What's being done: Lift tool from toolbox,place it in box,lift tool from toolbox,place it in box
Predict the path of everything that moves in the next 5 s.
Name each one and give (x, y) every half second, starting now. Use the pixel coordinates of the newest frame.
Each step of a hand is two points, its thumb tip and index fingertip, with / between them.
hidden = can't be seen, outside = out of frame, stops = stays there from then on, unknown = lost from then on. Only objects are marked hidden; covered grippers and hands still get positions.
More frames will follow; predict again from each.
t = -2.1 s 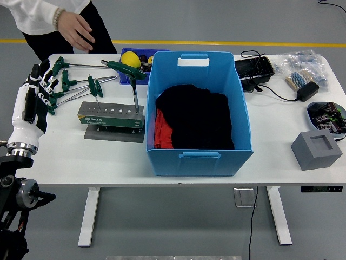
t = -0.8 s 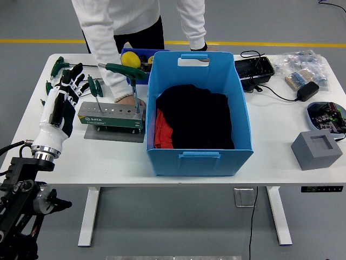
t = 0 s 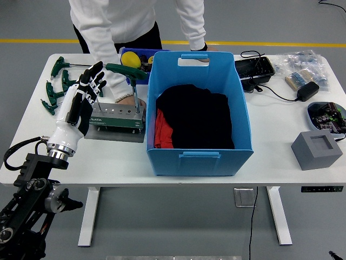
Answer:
left robot hand: (88, 71)/(101, 63) (32, 53)/(46, 45) (25, 50)/(36, 43) (69, 53)/(66, 32) (158, 69)/(141, 17) (161, 85)/(157, 37) (152, 88)/(153, 47) (148, 91)/(146, 56) (146, 94)/(139, 62) (148, 97)/(139, 65) (150, 99)/(141, 68)

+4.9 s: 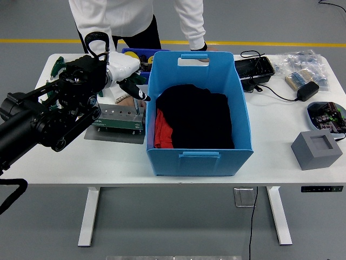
large green T-handle hex key: (130, 85) (131, 84) (131, 82) (131, 83) (131, 83) (132, 84) (133, 85) (137, 86) (138, 82) (138, 78) (141, 75)
left robot hand: (150, 100)/(141, 69) (150, 96)/(143, 64) (145, 97)/(140, 64) (143, 99)/(135, 70) (141, 100)/(133, 73) (145, 101)/(134, 73) (147, 100)/(136, 72) (150, 98)/(140, 72) (150, 91)/(141, 66) (148, 82)/(142, 60) (151, 76)/(143, 56)
human hand on the left: (146, 107)/(138, 116) (146, 107)/(138, 116) (146, 107)/(138, 116) (146, 107)/(138, 116) (146, 107)/(138, 116) (146, 107)/(138, 116) (145, 107)/(138, 116) (142, 106)/(136, 114) (140, 104)/(134, 111) (140, 104)/(135, 110) (142, 102)/(135, 106)
human hand on the right: (200, 56)/(208, 61) (200, 56)/(208, 61) (200, 56)/(208, 61) (200, 56)/(208, 61) (200, 56)/(208, 61) (200, 56)/(208, 61) (200, 56)/(208, 61) (200, 56)/(208, 61) (200, 53)/(209, 58) (190, 18)/(192, 23) (183, 14)/(183, 19)

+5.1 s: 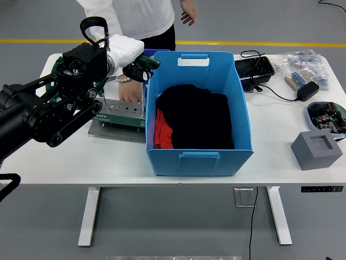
large green T-handle hex key: (142, 74) (143, 77) (146, 77) (147, 77) (143, 72) (140, 64) (140, 58) (141, 54) (148, 47) (174, 41) (199, 68)
small green T-handle hex key: (101, 91) (103, 94) (101, 107) (105, 102) (103, 100) (99, 101) stops
grey and green SATA tool rack: (118, 120) (118, 122) (118, 128) stops
left robot hand: (151, 75)/(144, 55) (152, 79)/(146, 59) (156, 79)/(150, 60) (157, 78)/(150, 58) (151, 72)/(144, 51) (147, 65)/(140, 44) (146, 60)/(139, 37) (148, 56)/(141, 33) (155, 50)/(148, 25) (183, 44)/(174, 17) (207, 70)/(202, 43)
human hand on the left: (142, 101)/(136, 106) (133, 100)/(119, 106) (124, 110)/(112, 112) (124, 112)/(113, 113) (123, 113)/(113, 113) (120, 110)/(109, 112) (119, 105)/(105, 111) (117, 108)/(109, 113) stops
human hand on the right: (182, 15)/(182, 19) (200, 29)/(199, 34) (198, 25)/(197, 30) (195, 24)/(195, 29) (194, 25)/(193, 30) (186, 34)/(189, 41) (173, 47)/(183, 58) (176, 46)/(187, 51) (174, 49)/(185, 53) stops

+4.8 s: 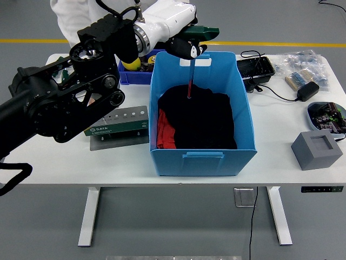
large green T-handle hex key: (195, 48) (205, 97) (210, 102) (209, 94) (201, 78) (194, 72) (197, 107) (215, 132) (226, 147) stops
left robot hand: (203, 50)/(196, 22) (212, 100)/(211, 75) (216, 104)/(214, 80) (214, 95)/(211, 72) (208, 77)/(203, 55) (200, 71)/(194, 50) (201, 112)/(201, 89) (213, 122)/(215, 96) (206, 117)/(207, 90) (168, 97)/(168, 73) (143, 104)/(141, 83)

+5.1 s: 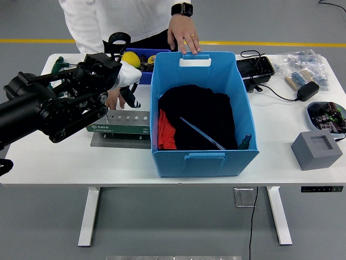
small green T-handle hex key: (101, 100) (101, 100) (101, 100) (101, 100) (101, 100) (101, 100) (101, 100) (101, 100) (102, 98) (103, 94) (104, 92)
left robot hand: (139, 106)/(137, 85) (144, 103)/(140, 81) (148, 88)/(137, 79) (110, 45)/(104, 38) (84, 61)/(94, 64) (81, 98)/(102, 108) (88, 108)/(108, 118) (91, 103)/(113, 105) (91, 92)/(113, 101) (84, 88)/(108, 95) (80, 88)/(104, 94)
human hand on the right: (173, 50)/(184, 54) (192, 38)/(203, 44) (187, 24)/(191, 27) (187, 26)/(191, 30) stops

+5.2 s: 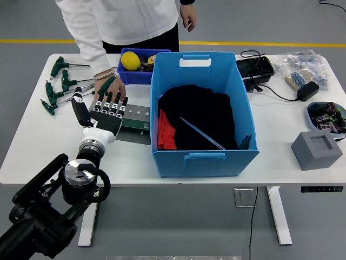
small green T-handle hex key: (105, 92) (105, 93) (103, 96) (98, 97) (94, 93) (91, 91) (94, 90) (97, 95) (101, 96) stops
grey and green SATA tool rack: (120, 122) (119, 123) (117, 125) (114, 128) (114, 128) (113, 127) (114, 126) (114, 126) (115, 126) (118, 125) (118, 126)
left robot hand: (78, 88)/(102, 93) (74, 92)/(97, 97) (73, 93)/(95, 97) (71, 98)/(92, 96) (71, 97)/(93, 94) (73, 96)/(95, 94) (77, 95)/(99, 99) (79, 96)/(101, 100) (80, 98)/(102, 102) (79, 94)/(101, 96) (77, 89)/(99, 91)
human hand on the left: (122, 100)/(115, 106) (123, 101)/(115, 106) (124, 105)/(114, 108) (119, 109)/(109, 112) (120, 109)/(110, 111) (120, 108)/(110, 110) (119, 107)/(110, 110) (118, 107)/(109, 110) (116, 105)/(107, 110) (118, 105)/(110, 110) (118, 105)/(110, 110)
human hand on the right: (185, 27)/(189, 31) (187, 30)/(190, 34) (187, 31)/(190, 35) (187, 30)/(190, 34) (187, 30)/(190, 34) (187, 29)/(191, 33) (182, 28)/(185, 33) (154, 43)/(156, 53) (115, 101)/(118, 116) (118, 100)/(122, 115) (119, 100)/(123, 115)

